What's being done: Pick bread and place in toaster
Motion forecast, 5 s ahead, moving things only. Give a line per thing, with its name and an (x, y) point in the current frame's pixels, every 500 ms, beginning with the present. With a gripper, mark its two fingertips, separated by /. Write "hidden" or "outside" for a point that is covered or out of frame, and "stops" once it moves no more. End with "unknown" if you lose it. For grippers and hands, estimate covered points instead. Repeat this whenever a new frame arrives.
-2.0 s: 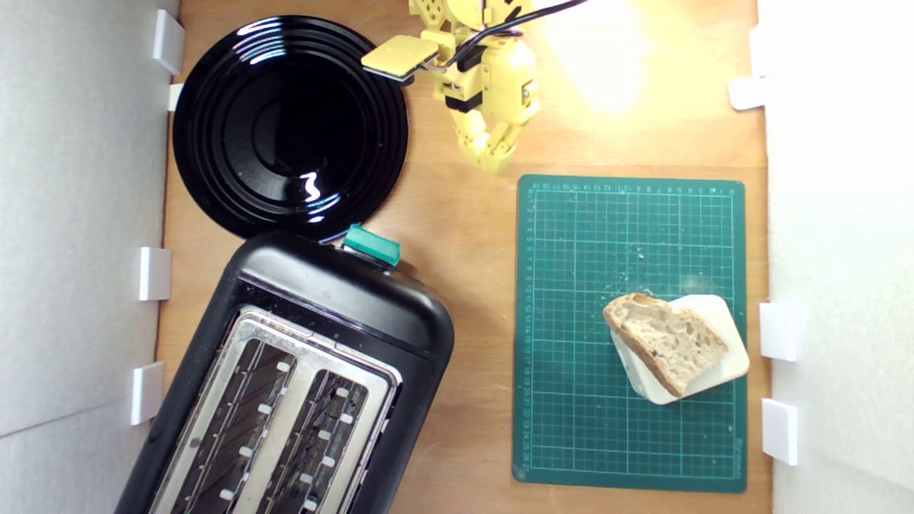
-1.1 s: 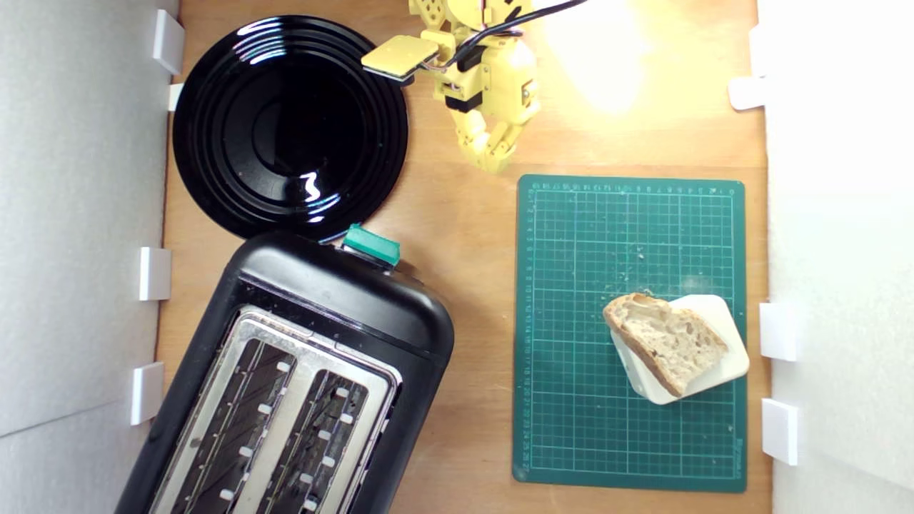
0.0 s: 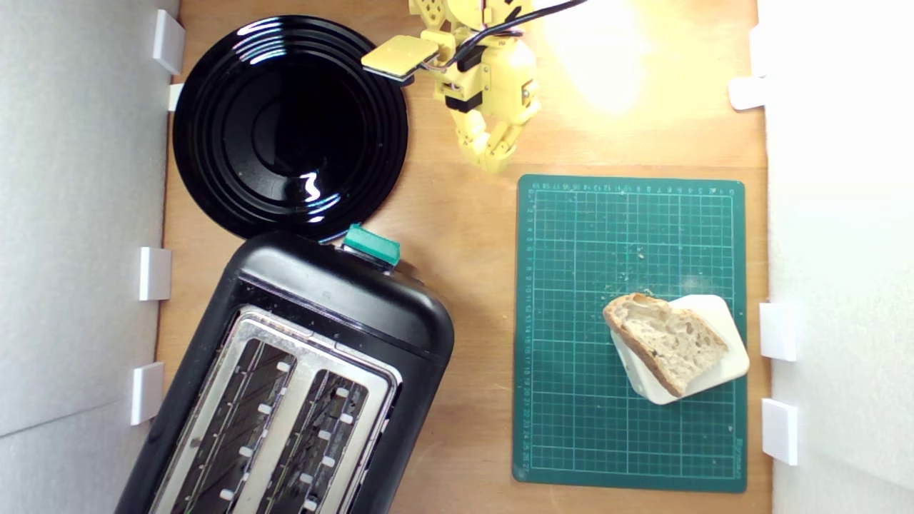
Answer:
robot's right gripper: (489, 169)/(487, 167) (489, 169)/(487, 167) (489, 169)/(487, 167) (489, 167)/(486, 165) (494, 166)/(492, 164) (519, 200)/(516, 198) (520, 225)/(517, 222) (522, 230)/(517, 225) (543, 233)/(537, 229) (590, 253)/(556, 243) (608, 262)/(574, 253)

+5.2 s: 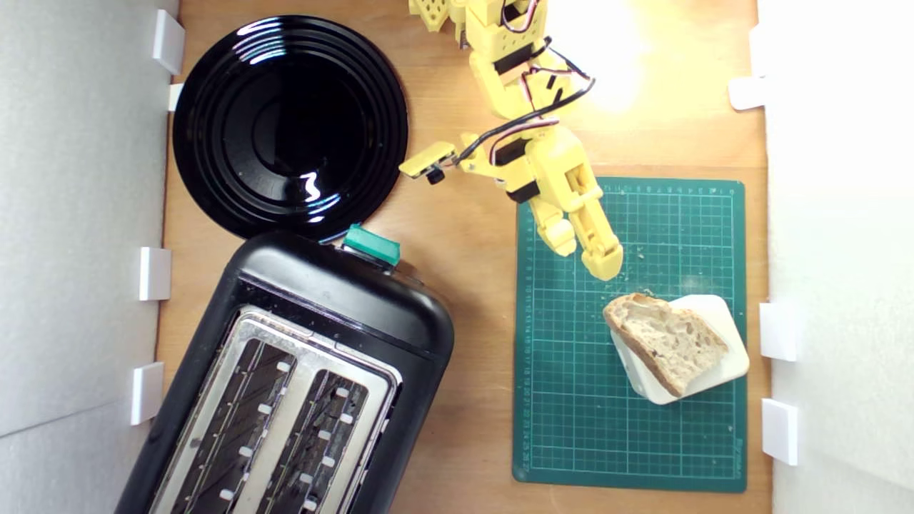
slice of bread: (665, 341) (665, 341) (665, 341) (665, 341) (665, 341) (665, 341) (665, 341) (665, 341) (668, 343) (678, 350) (685, 360)
robot's right gripper: (607, 270)/(574, 257) (622, 289)/(586, 276) (632, 303)/(595, 290) (639, 316)/(602, 304) (655, 315)/(613, 306) (660, 327)/(619, 317) (664, 330)/(622, 321) (670, 329)/(626, 321) (660, 324)/(630, 319) (654, 322)/(635, 319) (656, 328)/(636, 325)

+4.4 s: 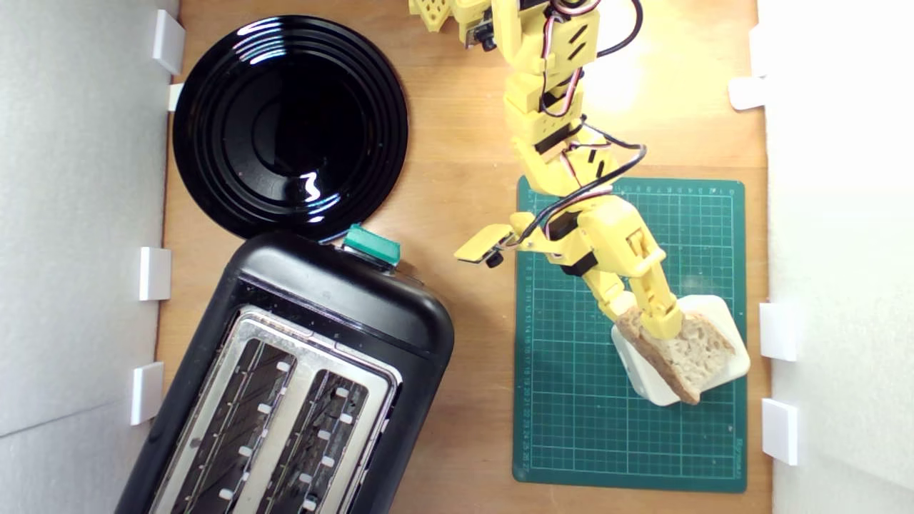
slice of bread: (677, 348) (684, 358) (691, 367) (698, 377) (688, 370) (644, 339) (531, 279) (414, 262) (300, 257) (275, 293) (271, 317)
robot's right gripper: (653, 322)/(633, 319) (656, 327)/(636, 323) (670, 344)/(647, 341) (685, 362)/(658, 358) (661, 362)/(627, 363) (669, 322)/(618, 329) (560, 227)/(487, 238) (383, 243)/(327, 226) (334, 230)/(287, 205) (300, 273)/(259, 245) (298, 303)/(258, 275)

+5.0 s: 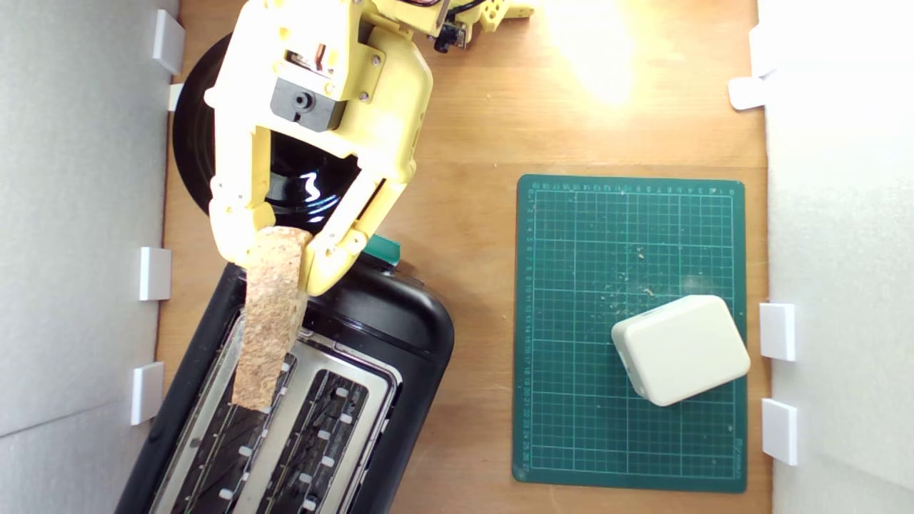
slice of bread: (271, 317) (257, 335) (243, 353) (234, 374) (243, 395) (247, 416) (243, 429) (249, 411) stops
robot's right gripper: (298, 303)/(258, 275) (271, 321)/(234, 291) (253, 351)/(216, 320) (259, 375)/(225, 346) (272, 396)/(242, 370) (284, 408)/(256, 383) (302, 416)/(270, 387) (305, 432)/(251, 385) (252, 385)/(166, 329) (498, 355)/(467, 337) (566, 324)/(524, 291)

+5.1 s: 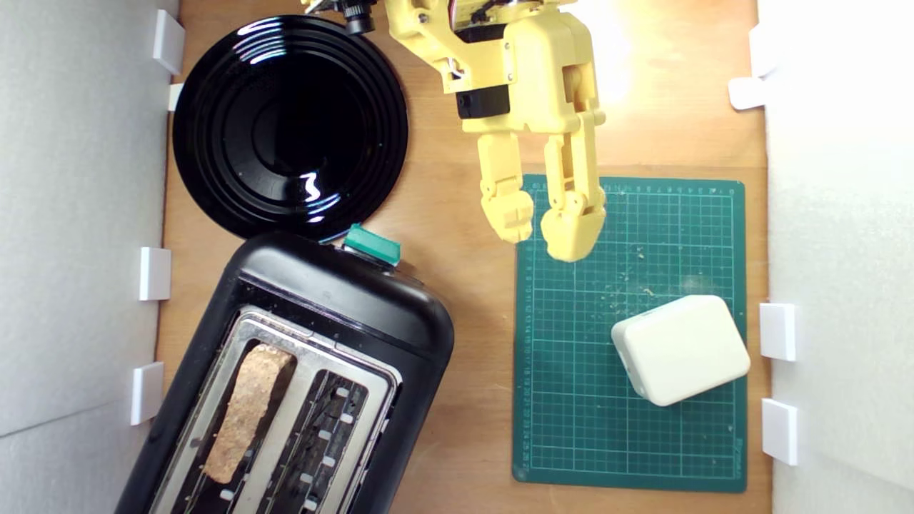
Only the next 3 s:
robot's right gripper: (561, 304)/(520, 275) (530, 230)/(515, 224) (519, 212)/(511, 210) (512, 194)/(504, 191) (509, 170)/(502, 167) stops

